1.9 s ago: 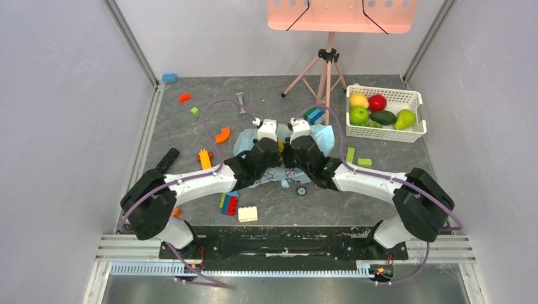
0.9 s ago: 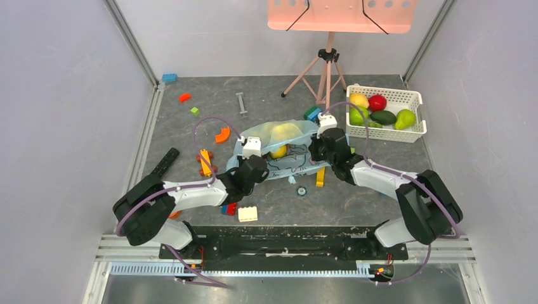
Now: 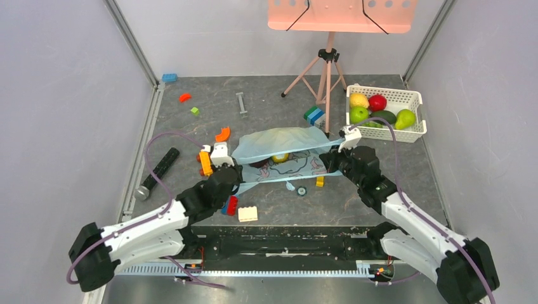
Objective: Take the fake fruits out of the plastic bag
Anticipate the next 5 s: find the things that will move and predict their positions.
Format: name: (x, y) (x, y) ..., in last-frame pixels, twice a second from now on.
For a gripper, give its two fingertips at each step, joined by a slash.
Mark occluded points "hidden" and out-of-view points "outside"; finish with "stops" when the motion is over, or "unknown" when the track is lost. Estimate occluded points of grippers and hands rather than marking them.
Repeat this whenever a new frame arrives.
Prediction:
robot's left gripper: (240, 165)/(240, 165) (239, 167)/(239, 167) (237, 158)/(237, 158) (239, 151)/(239, 151) (245, 151)/(253, 151) (255, 164)/(263, 166) (251, 173)/(261, 174) (247, 167)/(259, 169) stops
robot's right gripper: (321, 154)/(321, 154) (320, 162)/(320, 162) (317, 152)/(318, 152) (313, 153)/(315, 153) (302, 149)/(315, 145) (290, 161)/(294, 160) (291, 183)/(293, 181) (287, 183)/(295, 178) (272, 161)/(290, 156) (271, 154)/(291, 151) (269, 147)/(290, 145)

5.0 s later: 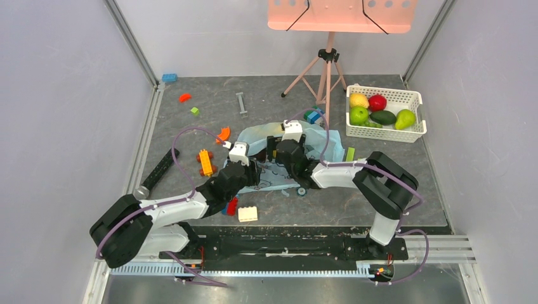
yellow-green mango: (278, 151) (278, 150) hidden hidden (282, 157) (289, 153) (333, 127) (371, 109) (387, 110) hidden hidden
robot's right gripper: (269, 147)/(289, 145) (269, 144)/(290, 144) (271, 147)/(289, 147) (274, 148)/(291, 146) (274, 163)/(290, 158) (274, 157)/(289, 149) (322, 111)/(341, 112) (367, 111)/(384, 119) (387, 97)/(402, 107) (391, 93)/(406, 101) (389, 96)/(408, 106)

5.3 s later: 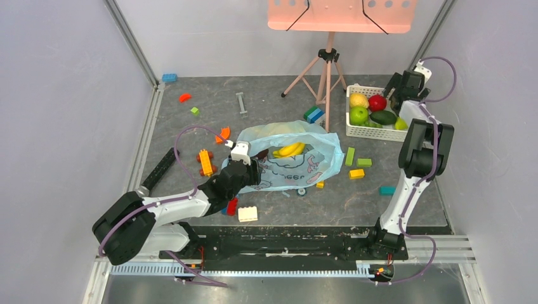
robot's right gripper: (391, 93)/(411, 104) (388, 88)/(410, 102) (346, 121)/(368, 125) (304, 141)/(326, 138) (279, 159)/(295, 154) (279, 161)/(292, 159) (282, 155)/(294, 154) (281, 145)/(297, 146) (283, 143)/(302, 146) (287, 144)/(299, 146) (294, 145)/(302, 146)

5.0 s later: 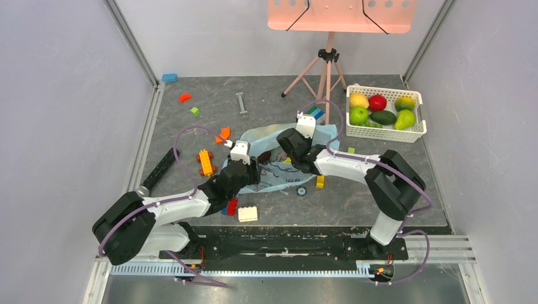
yellow banana bunch: (294, 153) (293, 153) (287, 158) (281, 165) (293, 165) (319, 140) (345, 115) (372, 107) (381, 105) stops
robot's right gripper: (294, 146)/(302, 147) (293, 139)/(301, 141) (284, 149)/(291, 149) (279, 167)/(286, 166) (291, 170)/(298, 167) (299, 138)/(307, 135) (339, 107)/(348, 108) (374, 108)/(382, 111) (387, 110)/(394, 115) (390, 100)/(396, 105) (386, 101)/(401, 113)

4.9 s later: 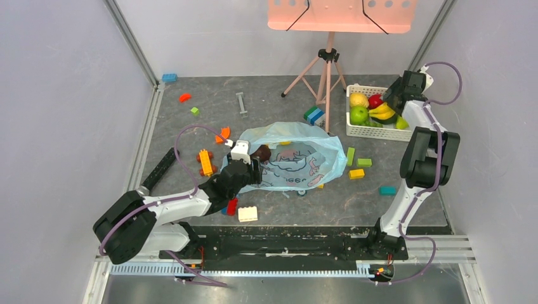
light blue plastic bag: (288, 157) (288, 157) (288, 157) (288, 157) (288, 157) (288, 157) (286, 155) (284, 154) (283, 148) (281, 144) (280, 145)
robot's right gripper: (387, 99)/(400, 110) (393, 96)/(409, 109) (346, 102)/(365, 104) (279, 161)/(294, 147) (278, 178)/(291, 166) (281, 167)/(295, 157) (275, 156)/(290, 145) (273, 149)/(289, 136) (270, 134)/(289, 127) (266, 128)/(287, 124) (267, 132)/(288, 128)

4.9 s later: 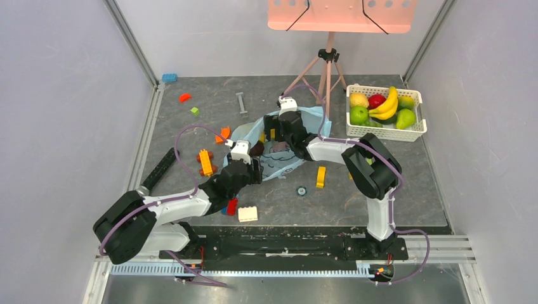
light blue plastic bag: (280, 144) (282, 149) (279, 152) (276, 153) (275, 154) (274, 154) (272, 154) (271, 151) (271, 151) (271, 152) (275, 160)
dark red fruit: (256, 149) (256, 149) (258, 149) hidden hidden hidden hidden hidden hidden hidden (258, 165)
robot's left gripper: (248, 165)/(262, 167) (254, 161)/(270, 165) (257, 153)/(272, 158) (252, 150)/(268, 155) (250, 149)/(266, 154) (245, 148)/(262, 152) (226, 123)/(243, 119) (233, 129)/(242, 125) (241, 133)/(247, 131) (246, 140)/(250, 139) (253, 150)/(257, 149)
robot's right gripper: (266, 130)/(287, 127) (272, 140)/(293, 136) (267, 151)/(286, 144) (249, 149)/(268, 138) (246, 152)/(265, 142) (246, 155)/(265, 145) (248, 155)/(266, 145) (240, 148)/(258, 138) (239, 148)/(257, 139) (239, 150)/(257, 140) (247, 164)/(263, 153)

